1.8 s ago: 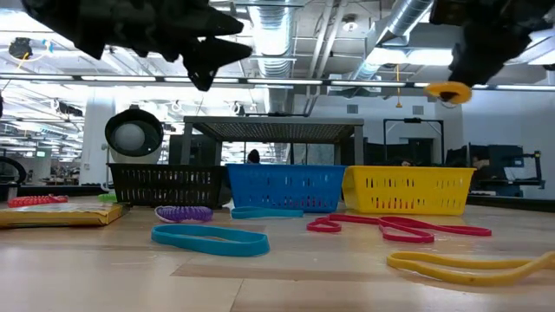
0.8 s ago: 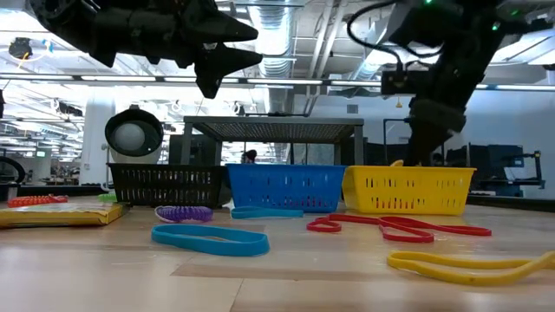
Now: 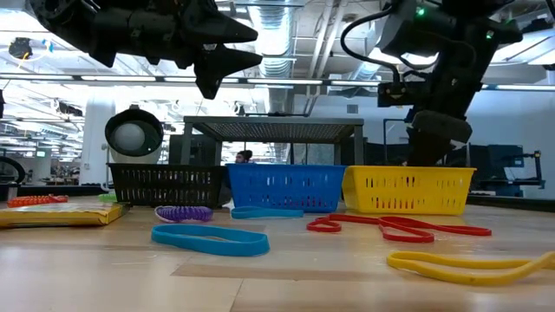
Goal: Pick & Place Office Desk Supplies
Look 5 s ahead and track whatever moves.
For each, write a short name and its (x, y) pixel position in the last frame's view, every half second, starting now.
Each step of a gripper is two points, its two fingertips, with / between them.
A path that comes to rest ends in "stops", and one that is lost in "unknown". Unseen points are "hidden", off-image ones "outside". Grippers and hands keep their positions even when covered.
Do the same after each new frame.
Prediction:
robot's left gripper: (260, 57)/(255, 37) (260, 58)/(255, 37) (258, 60)/(253, 39) (257, 59)/(251, 38) (254, 52)/(244, 29) (253, 55)/(243, 33) (253, 54)/(243, 32) (253, 53)/(243, 33) (253, 53)/(242, 31) (254, 47)/(243, 26) (257, 23)/outside
robot's right gripper: (406, 183)/(406, 181) (402, 179)/(402, 177) (385, 133)/(384, 132) (353, 60)/(351, 65) (349, 32)/(349, 50) outside/(334, 44) outside outside outside outside outside

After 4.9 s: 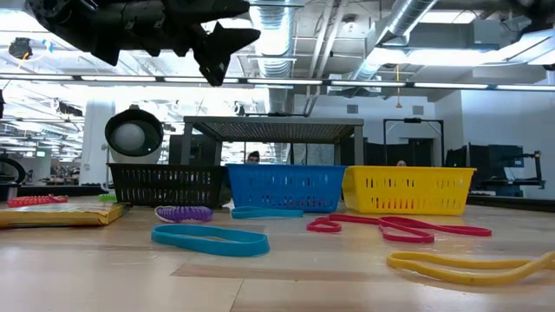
robot's left gripper: (257, 30)/(246, 6) (257, 16)/outside (255, 14)/outside (247, 8)/outside stops

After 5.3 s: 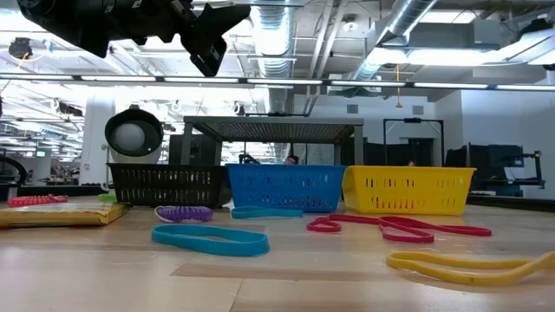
Crayola crayon box: hidden hidden hidden hidden hidden hidden hidden (506, 78) (422, 49) (377, 26) (370, 23)
robot's left gripper: (246, 8)/outside (246, 9)/outside (246, 9)/outside (244, 8)/outside (244, 11)/outside (242, 19)/outside (242, 19)/outside outside outside (329, 6)/outside outside

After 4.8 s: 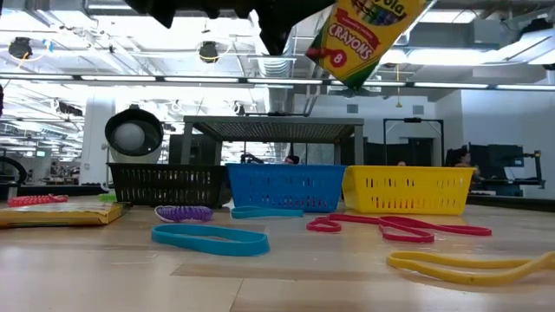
Crayola crayon box: (370, 23) (370, 22) (369, 21) (364, 21) (350, 11) (341, 7) (340, 8) (333, 15) (324, 23) (289, 19) (226, 2)
robot's left gripper: outside (334, 9)/outside (333, 21)/outside (331, 30)/(333, 5) (333, 18)/outside (333, 1)/outside outside outside (329, 7)/(328, 3) (290, 1)/outside outside

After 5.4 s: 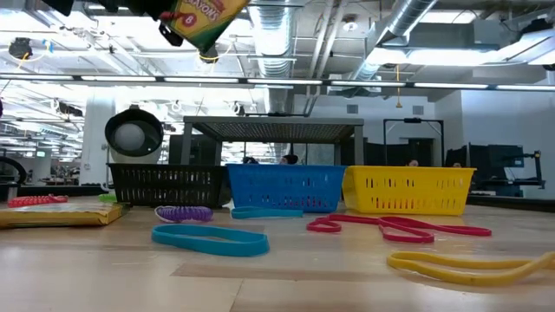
Crayola crayon box: (209, 9) (209, 72) (194, 121) (184, 155) (179, 158) (180, 162) stops
robot's left gripper: outside (210, 62)/(209, 61) (197, 115)/(197, 114) (186, 150)/(186, 149) (183, 153)/(181, 151) (190, 135)/(188, 130) (179, 91)/(175, 80) (125, 128)/(124, 122) (128, 149)/(131, 149) (116, 162)/(121, 165) (110, 165)/(120, 167)
robot's right gripper: outside outside/(429, 1) outside/(421, 15) outside/(421, 15) outside/(421, 17) outside/(421, 18) (441, 4)/(414, 33) (435, 10)/(410, 39) (437, 17)/(411, 44) (438, 23)/(412, 49) (438, 24)/(412, 50)

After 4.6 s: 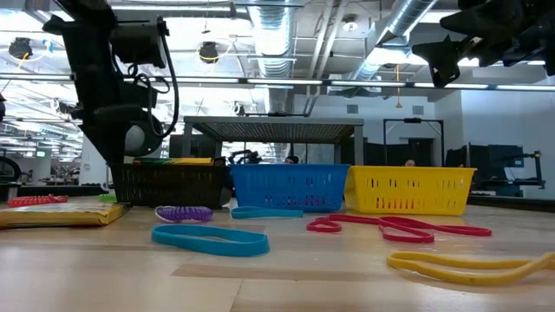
green spiral hair tie: (111, 198) (111, 198) (111, 198) (111, 198) (111, 198) (114, 199) (111, 199) (106, 189) (119, 150) (155, 113) (200, 87)
robot's left gripper: (114, 163)/(120, 166) (107, 167)/(117, 170) (108, 180)/(118, 181) (103, 187)/(115, 188) (105, 192)/(116, 194) (111, 200)/(121, 202) (114, 201)/(115, 201) (108, 187)/(109, 187) (115, 150)/(115, 150) (167, 61)/(167, 61) (217, 44)/(217, 43)
robot's right gripper: (438, 24)/(412, 50) (438, 24)/(412, 50) (438, 25)/(413, 51) (438, 25)/(412, 51) (438, 25)/(413, 51) (439, 26)/(413, 52) (439, 27)/(413, 53) (439, 27)/(413, 52) (438, 25)/(412, 51) (421, 21)/(401, 47) (376, 36)/(363, 62)

